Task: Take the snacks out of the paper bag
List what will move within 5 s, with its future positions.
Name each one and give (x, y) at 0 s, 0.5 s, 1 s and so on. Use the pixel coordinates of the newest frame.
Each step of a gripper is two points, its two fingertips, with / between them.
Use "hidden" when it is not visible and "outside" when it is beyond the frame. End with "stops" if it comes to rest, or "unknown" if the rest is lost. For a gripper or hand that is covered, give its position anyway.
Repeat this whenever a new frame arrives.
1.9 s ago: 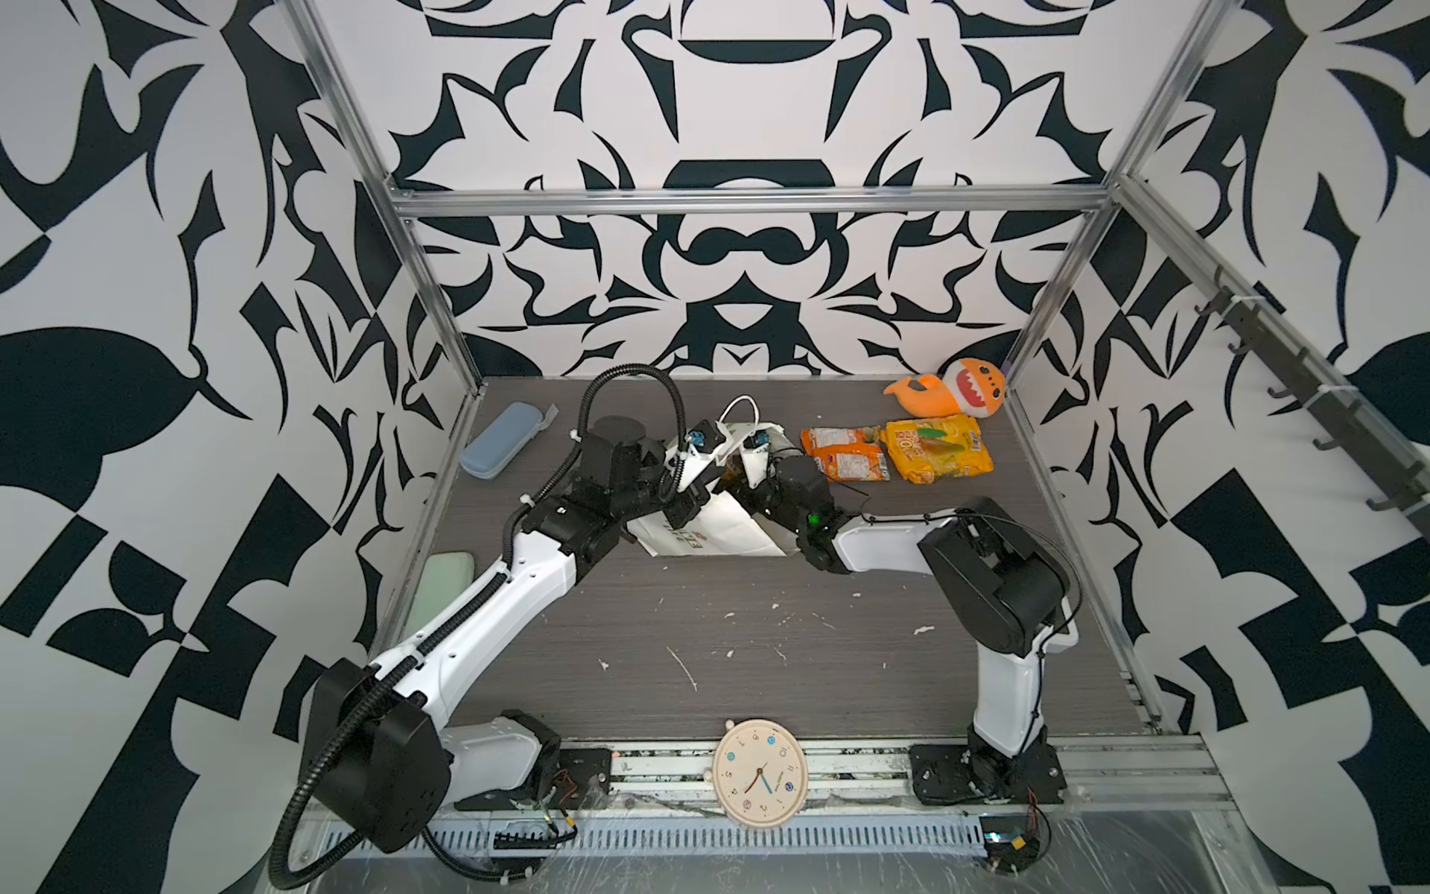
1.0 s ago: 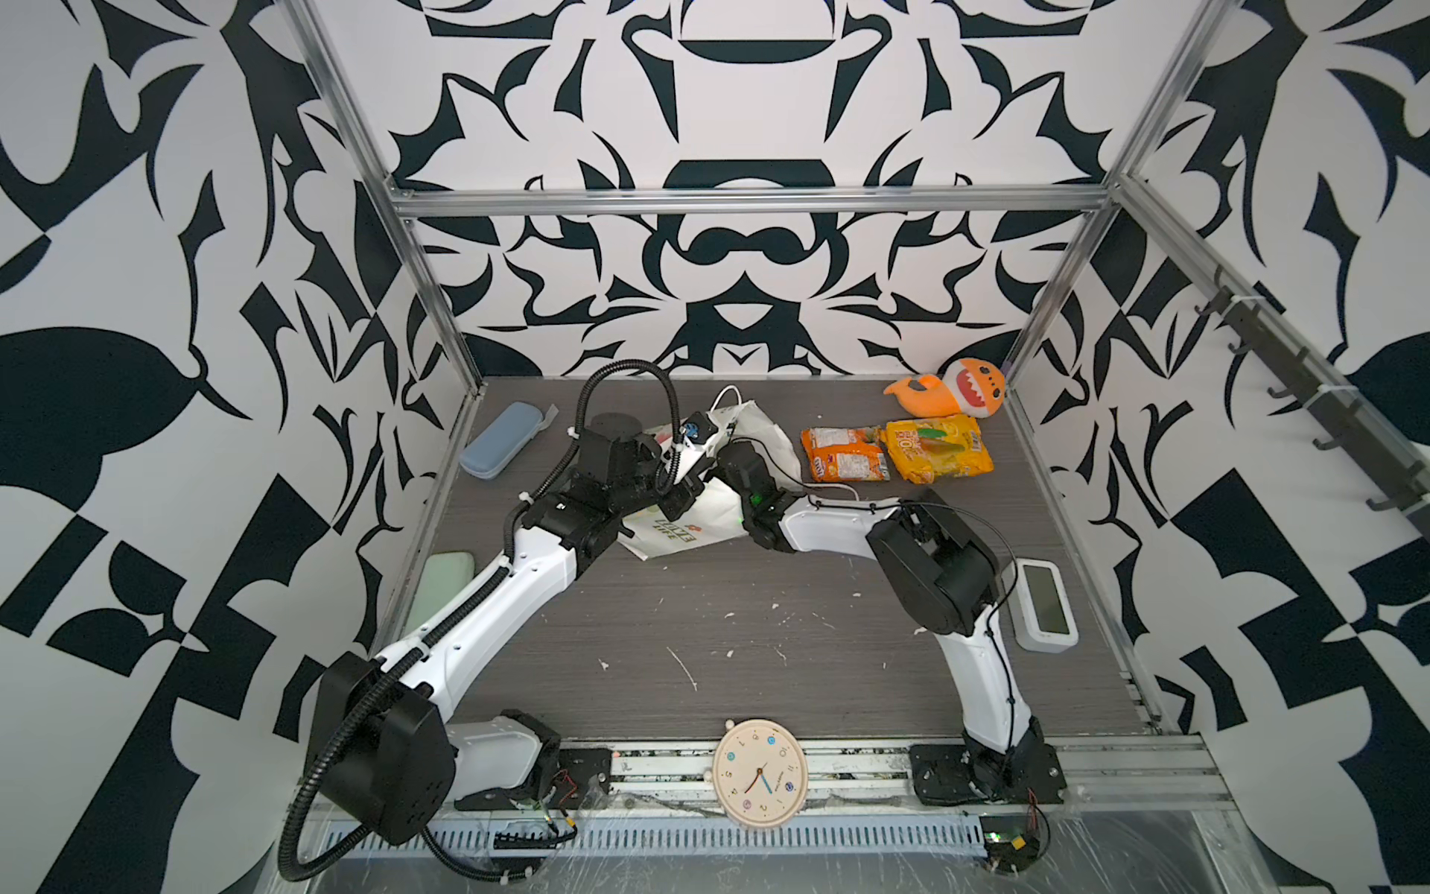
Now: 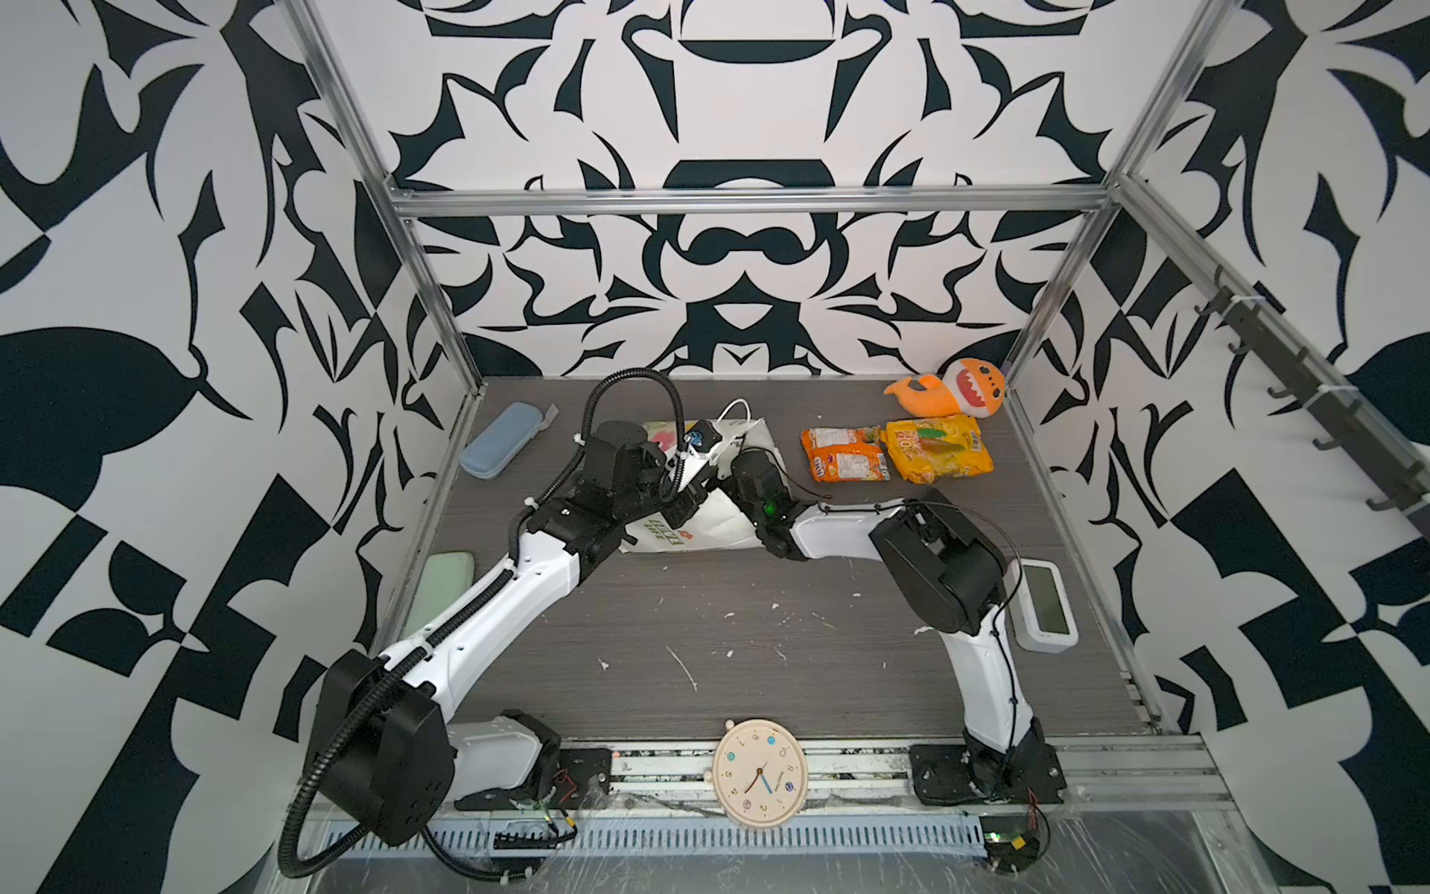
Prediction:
yellow snack packet: hidden (728, 476) (740, 481) (753, 483) (773, 498) (804, 483) (898, 449) (941, 487) (959, 507) stops
robot's right gripper: (687, 471)/(692, 470) (703, 483)/(705, 482) (721, 486)/(723, 486) (748, 481)/(749, 481) (779, 476)/(780, 475) (813, 453)/(814, 452) (909, 421)/(910, 422) (960, 473)/(961, 474) (971, 485)/(974, 486) (974, 452)/(989, 460) (971, 496)/(978, 502)

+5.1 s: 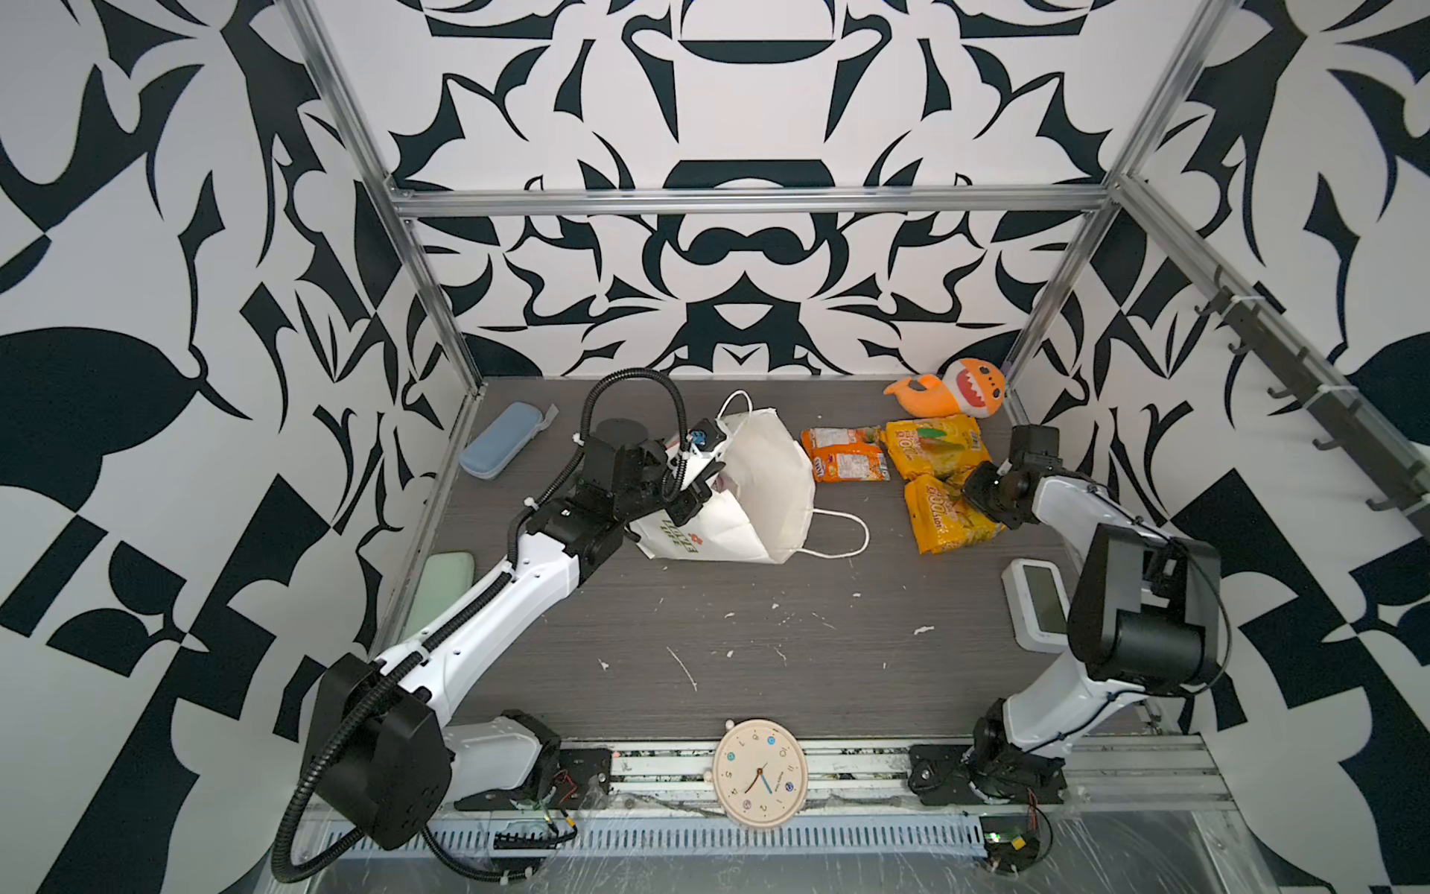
white paper bag: (728, 489) (728, 494) (731, 496) (740, 510) (743, 514) (742, 511) (743, 509) stops
purple candy packet: hidden (715, 483) (717, 485) (728, 494) (738, 501) (739, 501) (737, 501) hidden hidden hidden hidden
robot's right gripper: (970, 495)/(978, 501) (972, 494)/(981, 502) (975, 479)/(984, 486) (791, 487)/(796, 483) (749, 536)/(760, 529) (728, 525)/(747, 514) (710, 519)/(740, 503) (695, 501)/(725, 490) (717, 496)/(719, 496) (730, 489)/(731, 489) (741, 491)/(742, 491)

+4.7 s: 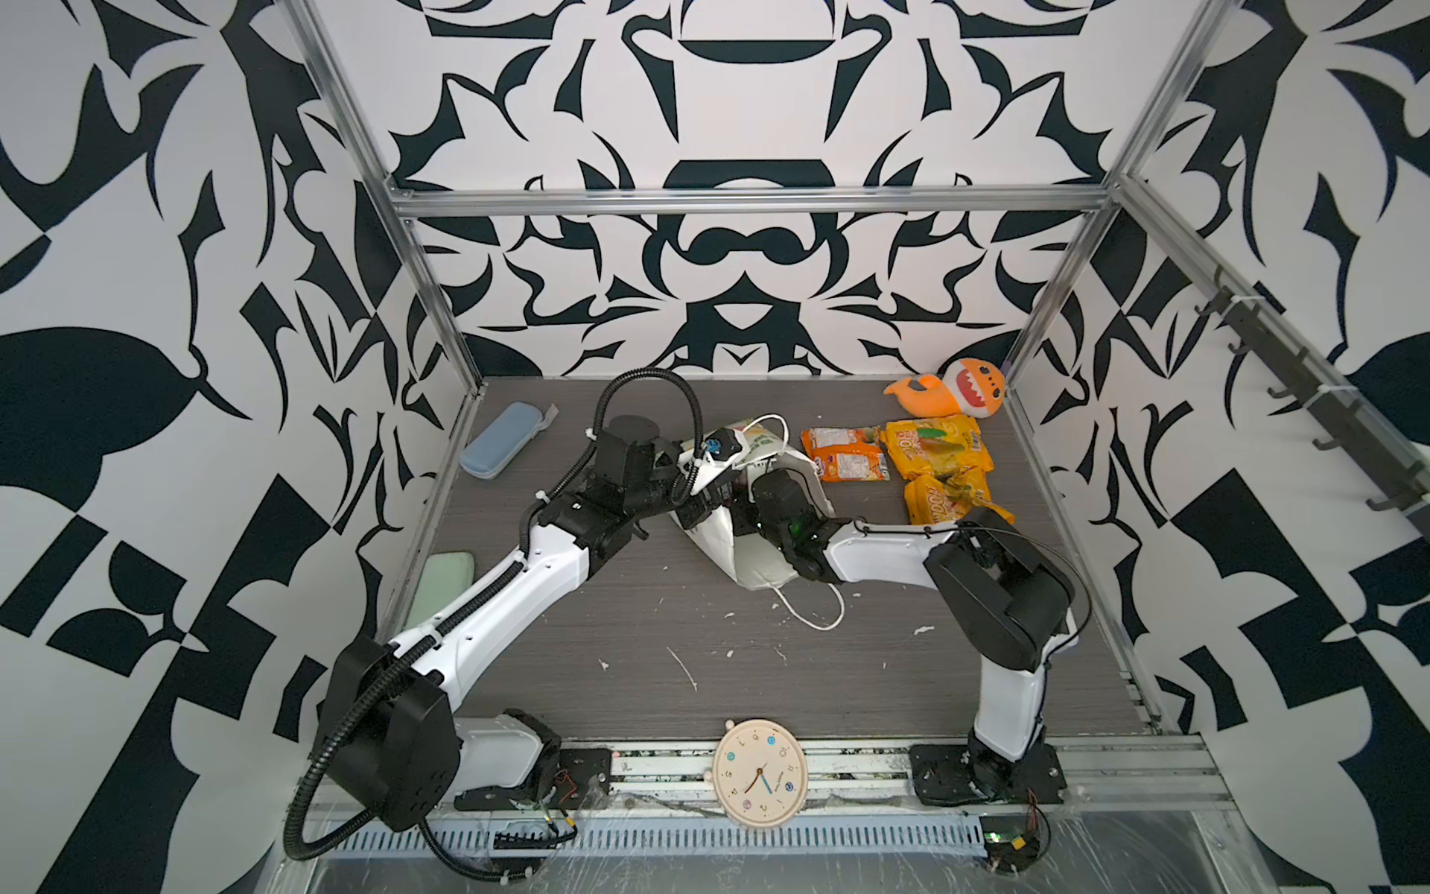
white paper bag: (748, 501) (748, 501) (748, 501) (743, 498) (735, 493) (737, 495) (741, 497) (735, 490) (731, 482) (732, 473) (733, 469)
purple candy packet: hidden hidden hidden hidden hidden hidden (737, 481) (748, 482) (781, 480) (844, 473) (878, 499)
robot's left gripper: (738, 471)/(739, 473) (737, 469)/(738, 471) (738, 471)/(739, 473) (730, 469)/(731, 471) (726, 474)/(727, 476) (728, 472)/(730, 474) (726, 465)/(728, 467) (722, 459)/(723, 461) (710, 429)/(711, 431) stops
robot's right gripper: (736, 490)/(737, 490) (732, 494)/(748, 490) (692, 497)/(731, 485) (687, 473)/(731, 470) (714, 470)/(721, 470) (715, 478)/(723, 477) (733, 489)/(741, 488) (726, 499)/(733, 495) (775, 476)/(780, 471) (860, 438)/(868, 437) (869, 508)/(878, 508)

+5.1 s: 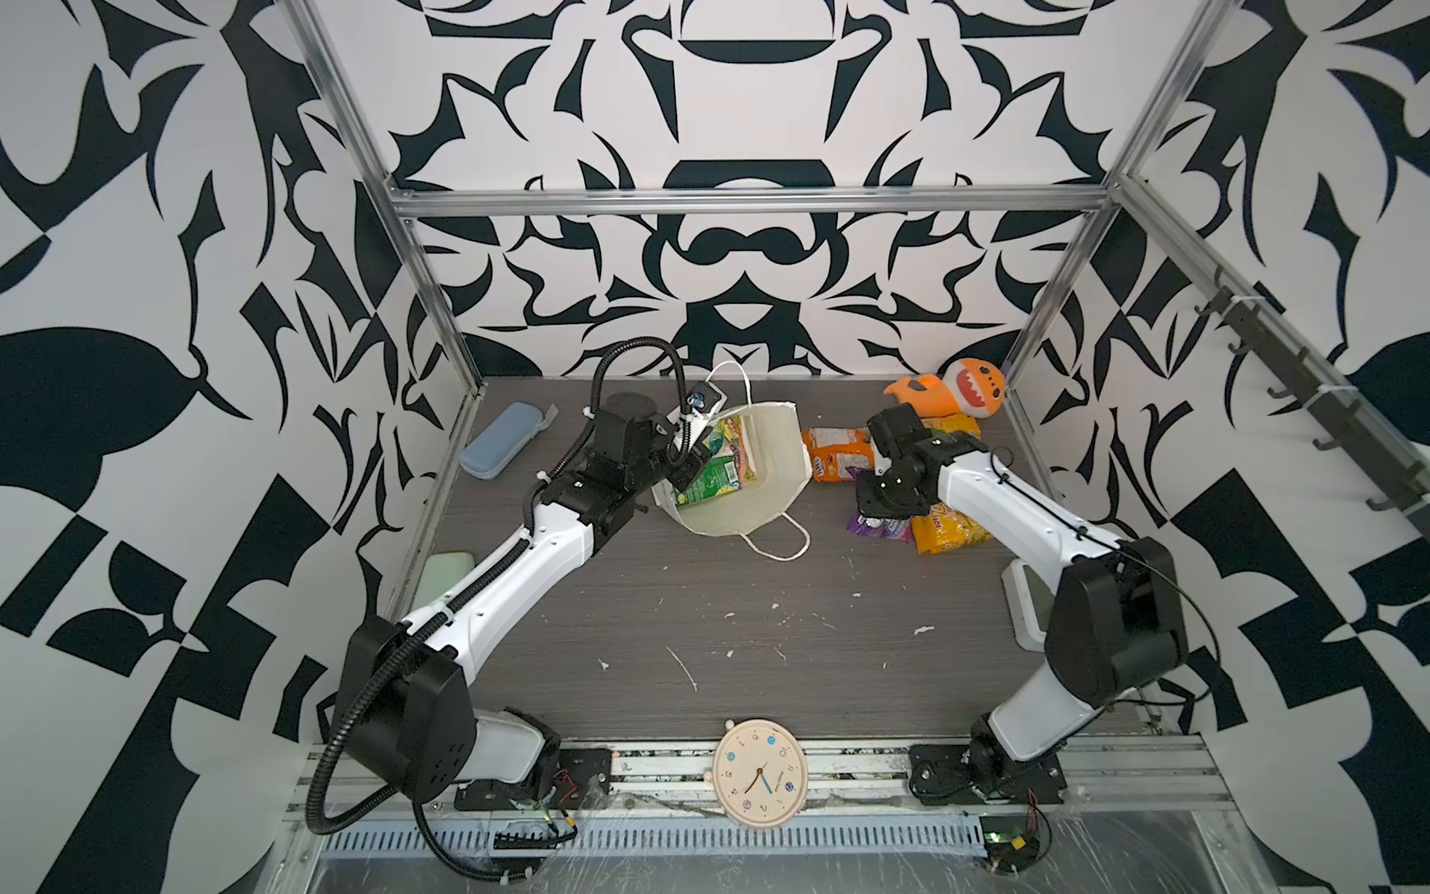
white paper bag: (733, 469) (733, 469) (733, 472) (733, 474) (735, 476) (735, 476) (735, 478) (734, 481) (731, 489) (731, 499) (725, 501)
green snack packet: (708, 467) (708, 467) (710, 468) (711, 469) (711, 469) (711, 469) (712, 469) (714, 471) (717, 478) (715, 495) hidden
robot's left gripper: (706, 427)/(708, 428) (706, 427)/(708, 429) (706, 427)/(708, 428) (705, 428)/(706, 429) (704, 429)/(706, 431) (705, 430)/(707, 432) (706, 431)/(708, 433) (708, 433)/(709, 435) (712, 439)/(713, 441) (714, 449)/(716, 451) (717, 453)/(718, 455)
robot's right gripper: (869, 508)/(877, 508) (855, 513)/(870, 513) (854, 487)/(861, 488) (853, 524)/(854, 524) (853, 512)/(853, 512) (865, 527)/(866, 528) (858, 534)/(860, 535) (807, 461)/(820, 458) (735, 521)/(751, 512) (710, 490)/(743, 480) (696, 486)/(736, 477)

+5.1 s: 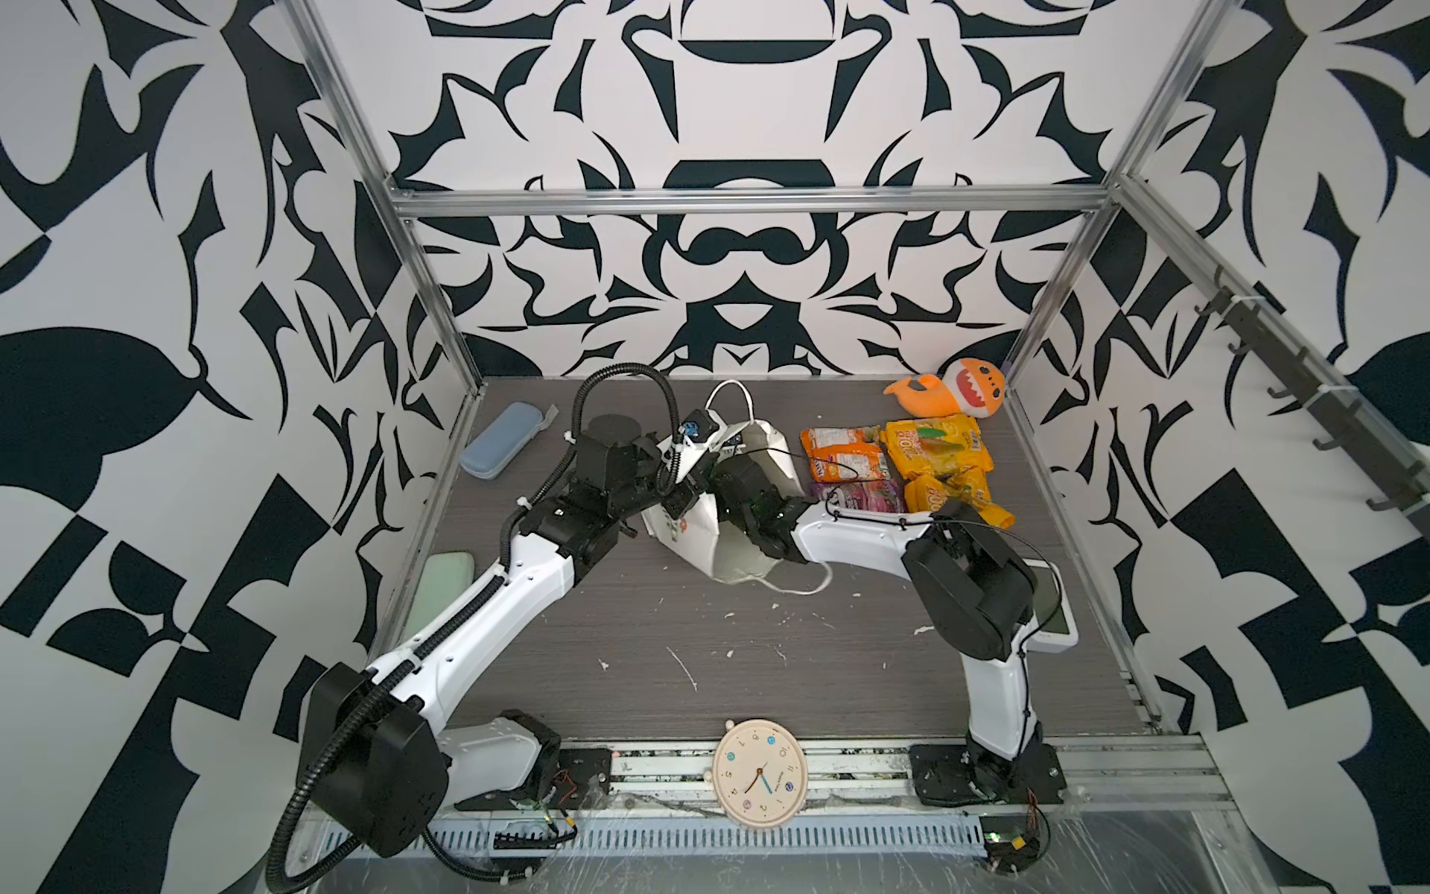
robot's right gripper: (693, 484)/(735, 477) (691, 486)/(740, 478) (684, 514)/(725, 493) (689, 501)/(735, 483) (687, 477)/(725, 471) (701, 479)/(707, 478) (713, 488)/(714, 488) (722, 484)/(723, 484) (715, 489)/(738, 479) (714, 521)/(746, 505) (704, 529)/(741, 513)

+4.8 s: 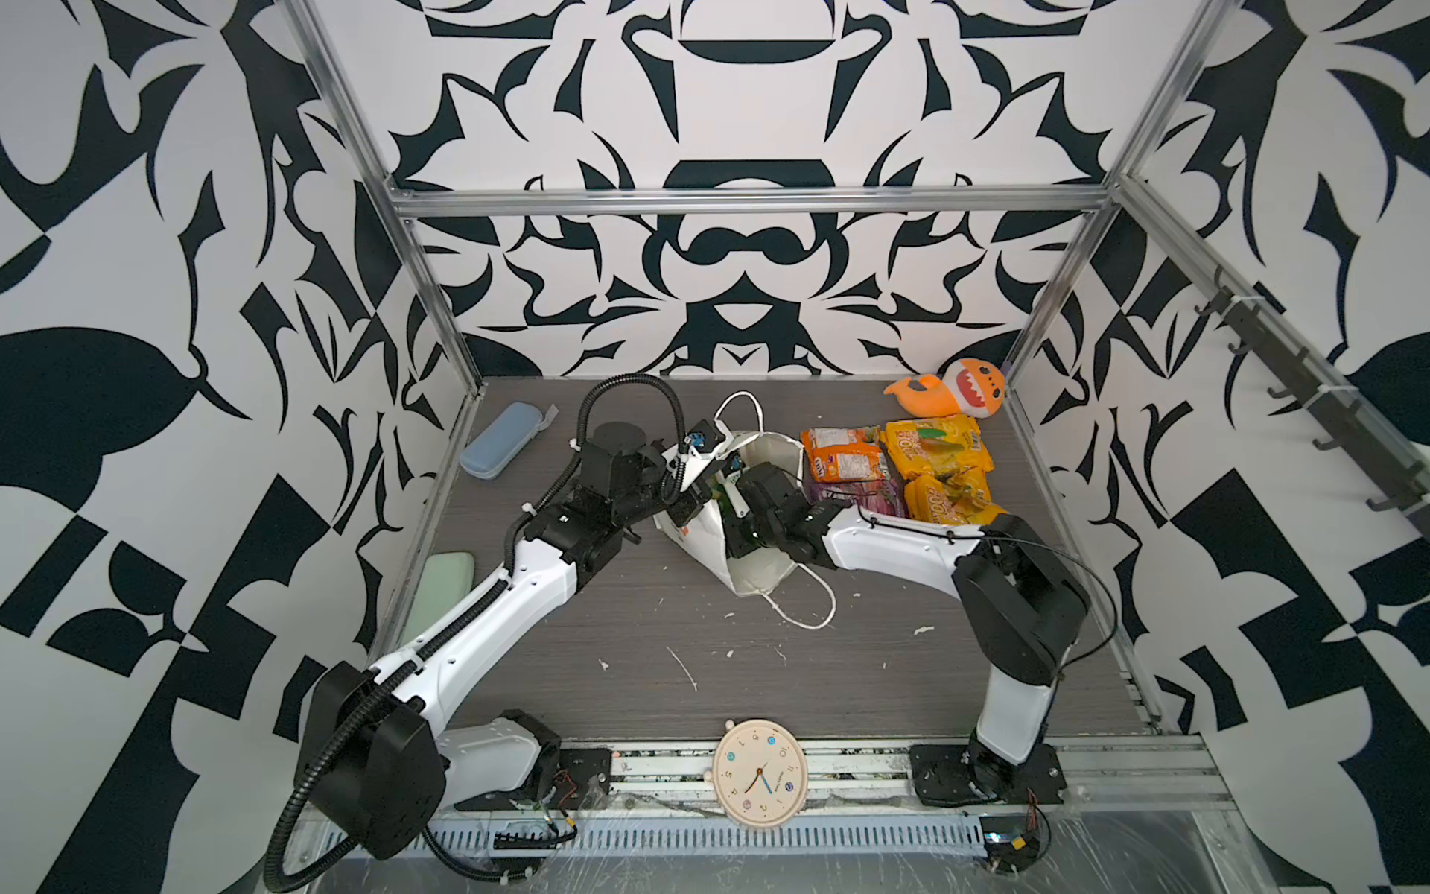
green snack packet: (731, 512) (729, 512) (727, 517) (730, 522) (731, 523) (736, 518) (739, 513) (740, 509) (755, 511) (818, 539) (882, 567)
robot's right gripper: (707, 532)/(748, 512) (725, 521)/(728, 519) (728, 512)/(729, 512) (733, 511)/(739, 509) (730, 526)/(756, 529) (720, 520)/(744, 533) (720, 518)/(723, 521) (729, 499)/(733, 500) (763, 529)/(767, 528) (880, 558)/(884, 556) (967, 587)/(972, 590)

